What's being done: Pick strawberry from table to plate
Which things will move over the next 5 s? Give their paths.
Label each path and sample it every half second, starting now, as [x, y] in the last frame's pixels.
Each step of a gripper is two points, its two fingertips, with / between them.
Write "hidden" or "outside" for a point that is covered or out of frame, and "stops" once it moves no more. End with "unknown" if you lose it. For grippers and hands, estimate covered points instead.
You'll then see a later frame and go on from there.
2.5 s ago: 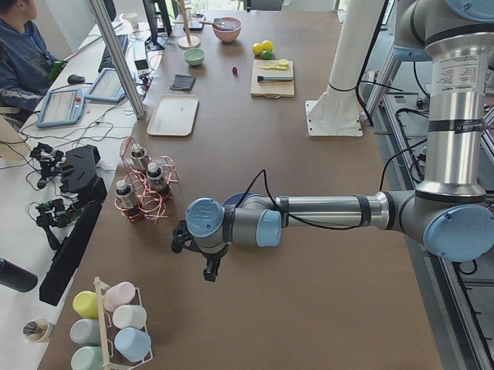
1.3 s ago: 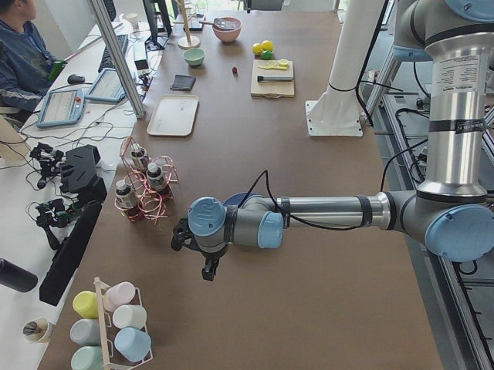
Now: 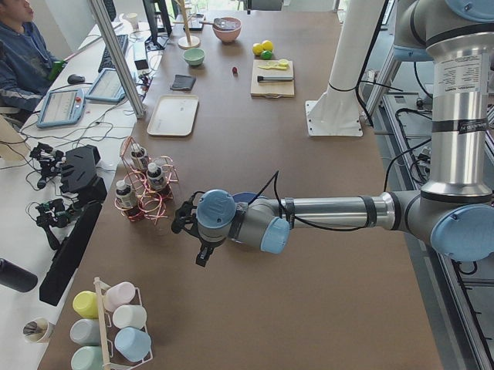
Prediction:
blue plate: [248, 213] [248, 213] [248, 213] [248, 213] [248, 213] [245, 207] [235, 183] [224, 160] [224, 137] [227, 115] [229, 115]
robot's left gripper: [204, 255]/[216, 230] [208, 252]/[219, 228] [217, 252]/[225, 229] [226, 255]/[234, 232] [231, 253]/[238, 232] [234, 251]/[240, 234] [236, 235]/[237, 234] [219, 191]/[219, 189] [213, 147]/[213, 147] [224, 129]/[224, 128] [227, 129]/[228, 122]
robot's right gripper: [247, 13]/[245, 8] [243, 16]/[241, 11] [241, 23]/[240, 18] stops

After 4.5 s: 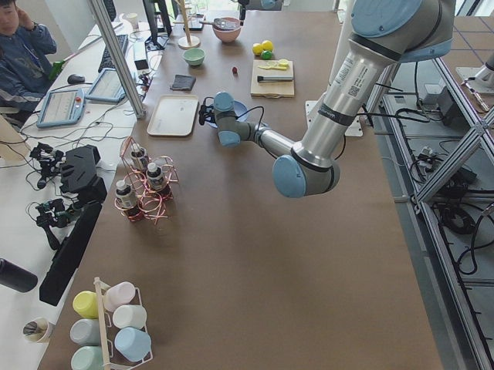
red strawberry: [235, 71] [235, 71] [235, 71] [235, 71] [235, 71] [235, 71] [234, 72] [233, 78] [232, 84] [232, 95] [232, 106]
robot's left gripper: [223, 129]/[223, 129] [227, 129]/[228, 123] [216, 141]/[218, 124] [191, 167]/[198, 148] [179, 195]/[188, 175] [171, 219]/[184, 197] [171, 220]/[183, 198] [169, 224]/[182, 202] [173, 240]/[185, 216] [178, 249]/[190, 224] [187, 251]/[199, 225]
robot's right gripper: [240, 24]/[239, 19] [239, 25]/[238, 20] [228, 38]/[229, 32] [222, 56]/[225, 49] [226, 66]/[230, 59] [230, 71]/[233, 64] [232, 72]/[234, 68] [231, 72]/[232, 70] [230, 85]/[232, 82] [230, 105]/[232, 103] [230, 113]/[232, 110]

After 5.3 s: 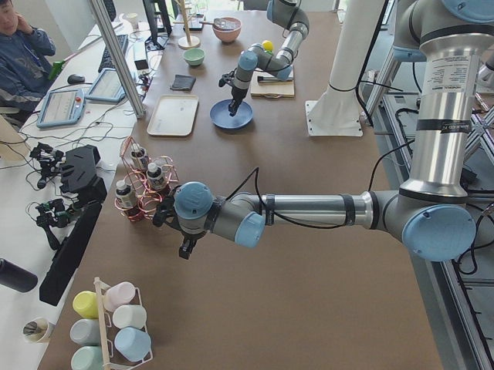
robot's left gripper: [189, 251]/[200, 226] [189, 251]/[201, 226] [192, 254]/[203, 228] [193, 262]/[206, 236] [199, 274]/[210, 247] stops
robot's right gripper: [230, 114]/[232, 111] [229, 115]/[233, 110] [221, 108]/[227, 99] [212, 81]/[217, 72] [220, 49]/[221, 41] [235, 25]/[235, 17] [243, 13]/[243, 5] stops

